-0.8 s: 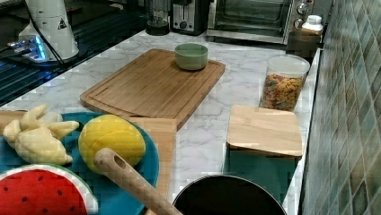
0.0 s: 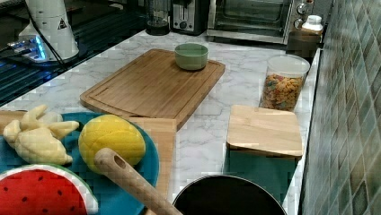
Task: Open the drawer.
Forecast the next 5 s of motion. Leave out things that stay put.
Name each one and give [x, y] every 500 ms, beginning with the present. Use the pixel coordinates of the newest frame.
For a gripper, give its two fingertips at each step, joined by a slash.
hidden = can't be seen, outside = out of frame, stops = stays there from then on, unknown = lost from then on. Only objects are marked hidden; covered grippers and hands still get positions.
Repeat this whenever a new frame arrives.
black robot gripper: outside outside outside [157, 53]/[166, 41] [139, 65]/[150, 53] [112, 83]/[127, 69] [91, 101]/[109, 84] [88, 112]/[106, 93] [83, 119]/[101, 100] [77, 126]/[96, 107] [77, 126]/[96, 109]

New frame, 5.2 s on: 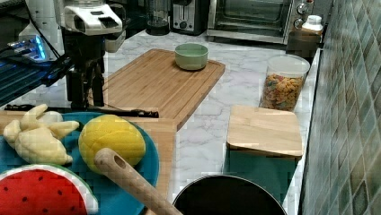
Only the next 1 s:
wooden drawer: [67, 147] [77, 126] [87, 105]
black robot gripper: [80, 122]/[99, 106] [94, 102]/[111, 88] [108, 82]/[124, 69]

